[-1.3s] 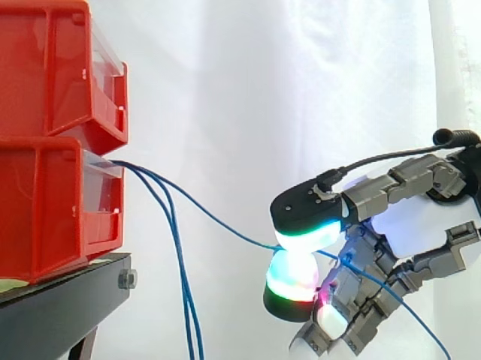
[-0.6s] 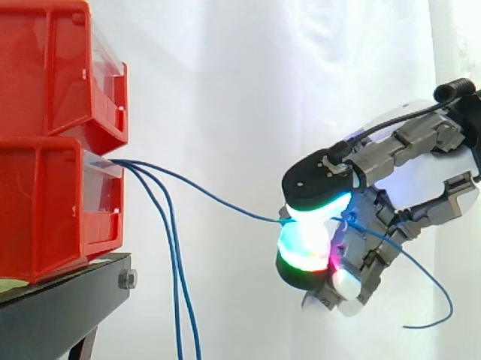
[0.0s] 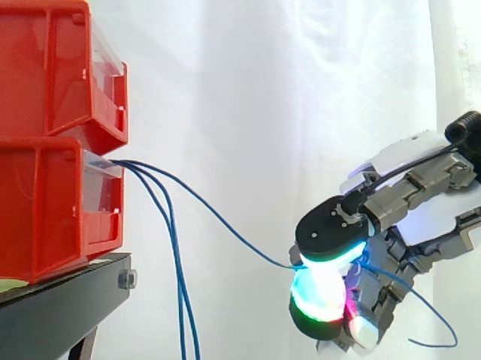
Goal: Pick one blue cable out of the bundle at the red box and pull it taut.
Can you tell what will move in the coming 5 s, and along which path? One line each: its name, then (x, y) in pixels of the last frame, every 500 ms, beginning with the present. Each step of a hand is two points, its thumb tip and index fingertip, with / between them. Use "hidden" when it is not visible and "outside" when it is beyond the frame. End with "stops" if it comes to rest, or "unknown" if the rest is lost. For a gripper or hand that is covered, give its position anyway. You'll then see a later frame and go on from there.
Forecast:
blue cable: (301, 267) (302, 241) (331, 148) (336, 150) (341, 151) (346, 153) stops
robot hand with glowing fingertips: (326, 259)/(317, 281) (323, 232)/(314, 254) (358, 135)/(348, 155) (383, 145)/(370, 165) (407, 154)/(392, 175) (427, 162)/(410, 182) stops

